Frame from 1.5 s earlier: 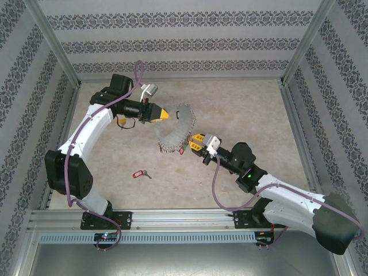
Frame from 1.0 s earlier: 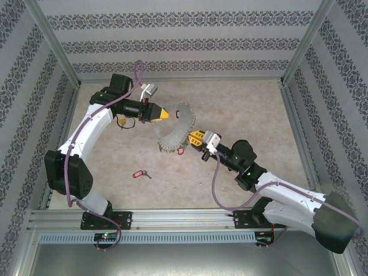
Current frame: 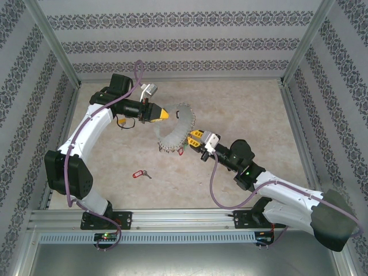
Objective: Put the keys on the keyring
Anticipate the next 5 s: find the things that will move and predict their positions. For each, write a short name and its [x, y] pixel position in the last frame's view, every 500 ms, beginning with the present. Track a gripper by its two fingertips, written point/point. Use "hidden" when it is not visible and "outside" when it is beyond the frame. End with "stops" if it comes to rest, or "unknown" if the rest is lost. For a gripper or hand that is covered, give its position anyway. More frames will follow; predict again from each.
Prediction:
large metal keyring disc: [175, 128] [175, 128] [175, 128] [176, 131] [179, 134] [186, 140] [196, 146] stops
robot's left gripper: [168, 117]/[168, 117] [168, 117]/[168, 117] [168, 117]/[168, 117] [171, 122]/[171, 121] [174, 127]/[174, 127] [174, 132]/[178, 128] [166, 126]/[172, 123] [184, 131]/[188, 139] [195, 133]/[195, 146] [196, 133]/[196, 140] [196, 137]/[196, 141]
robot's right gripper: [188, 137]/[190, 134] [188, 133]/[190, 131] [189, 132]/[189, 132] [195, 135]/[195, 135] [194, 139]/[195, 139] [196, 134]/[196, 134] [200, 140]/[200, 139] stops

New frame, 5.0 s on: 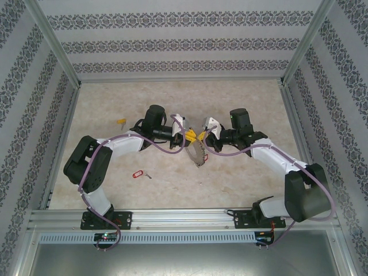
large metal keyring disc: [196, 146] [195, 145] [193, 144] [191, 142] [180, 135] [176, 140] [179, 148] [181, 152] [183, 155] stops
robot's left gripper: [196, 137]/[196, 141] [196, 138]/[196, 139] [195, 140]/[195, 140] [191, 138]/[191, 138] [175, 124]/[175, 124] [176, 136]/[176, 137] [179, 141]/[179, 141] [181, 146]/[181, 146] [183, 148]/[183, 149] stops
robot's right gripper: [199, 139]/[199, 139] [197, 138]/[197, 138] [196, 142]/[199, 132] [203, 138]/[208, 128] [200, 134]/[206, 125] [184, 135]/[187, 125] [184, 142]/[185, 135] [184, 143]/[184, 142] [187, 138]/[188, 134] [192, 146]/[193, 138] [188, 152]/[188, 146]

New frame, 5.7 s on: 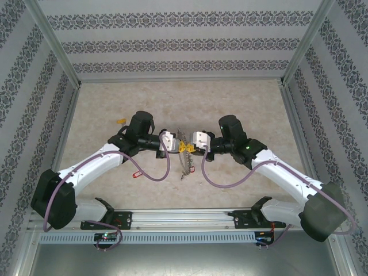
large metal keyring disc: [184, 152] [186, 149] [188, 146] [188, 147] [186, 148] [184, 149] [182, 150] [182, 149] [182, 145] [183, 142] [185, 141]
robot's left gripper: [186, 148]/[186, 149] [186, 141]/[186, 147] [187, 142]/[187, 145] [187, 142]/[187, 143] [183, 144]/[183, 144] [179, 142]/[179, 143] [181, 145]/[181, 145] [181, 144]/[181, 145] [180, 135]/[181, 140] [182, 137]/[182, 138] [183, 136]/[183, 138]
robot's right gripper: [187, 149]/[187, 148] [190, 142]/[190, 142] [189, 142]/[189, 142] [190, 143]/[190, 139] [191, 148]/[192, 140] [186, 151]/[186, 142] [183, 146]/[183, 141] [182, 144]/[182, 144] [183, 138]/[183, 137] stops

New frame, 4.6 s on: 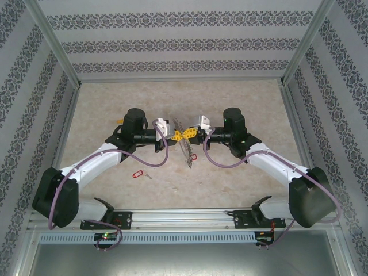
large metal keyring disc: [183, 142] [185, 141] [185, 142] [184, 139] [179, 135] [167, 131] [152, 129] [136, 128] [132, 127] [129, 126] [125, 126]
robot's left gripper: [182, 137]/[182, 138] [183, 135]/[183, 137] [183, 135]/[183, 138] [183, 135]/[183, 136] [180, 131]/[180, 131] [159, 118]/[159, 119] [135, 119]/[135, 119] [130, 122]/[130, 122] [127, 119]/[127, 120] [122, 120]/[122, 120] [119, 121]/[119, 121]
robot's right gripper: [183, 136]/[183, 136] [183, 135]/[183, 135] [182, 135]/[182, 135] [182, 136]/[183, 133] [186, 136]/[187, 128] [179, 143]/[181, 133] [157, 175]/[157, 166] [152, 185]/[152, 178] [145, 183]/[145, 175] [143, 180]/[144, 173] [137, 178]/[138, 171]

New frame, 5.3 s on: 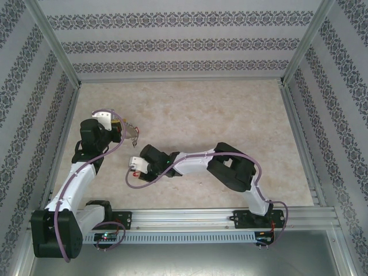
large metal keyring disc: [125, 126] [125, 129] [127, 129] [130, 130] [134, 131] [136, 132] [136, 133] [144, 134] [163, 138] [178, 141] [184, 141]
key with red tag: [138, 174] [177, 163] [193, 154] [193, 154] [193, 154] [193, 154] [193, 154] [193, 152] [194, 147] [192, 143] [192, 140]
robot's left gripper: [118, 122]/[119, 122] [120, 125]/[120, 125] [122, 125]/[122, 125] [122, 125]/[122, 125] [130, 127]/[130, 127] [133, 128]/[133, 128] [133, 128]/[133, 129] [141, 128]/[141, 128] [163, 136]/[163, 136] [178, 140]/[178, 140] [183, 138]/[184, 138]
robot's right gripper: [141, 175]/[141, 172] [176, 157]/[178, 155] [196, 147]/[201, 144] [195, 151]/[200, 150] [194, 157]/[198, 155] [194, 155]/[197, 154] [195, 154]/[196, 154] [193, 155]/[193, 155] [195, 145]/[195, 145] [193, 140]/[193, 140] [189, 138]/[189, 138]

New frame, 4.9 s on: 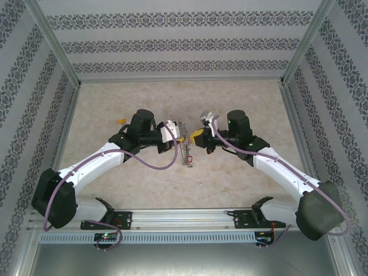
large metal keyring disc: [183, 142] [185, 135] [186, 136] [186, 136] [187, 137] [186, 136] stops
robot's left gripper: [183, 138]/[183, 138] [184, 133]/[184, 134] [184, 132]/[185, 132] [185, 132]/[185, 132] [185, 132]/[185, 133] [186, 131]/[186, 131] stops
robot's right gripper: [190, 138]/[190, 138] [187, 141]/[187, 141] [189, 135]/[189, 135] [189, 132]/[189, 132] [189, 131]/[189, 131] [189, 132]/[189, 132] [190, 129]/[190, 129] stops

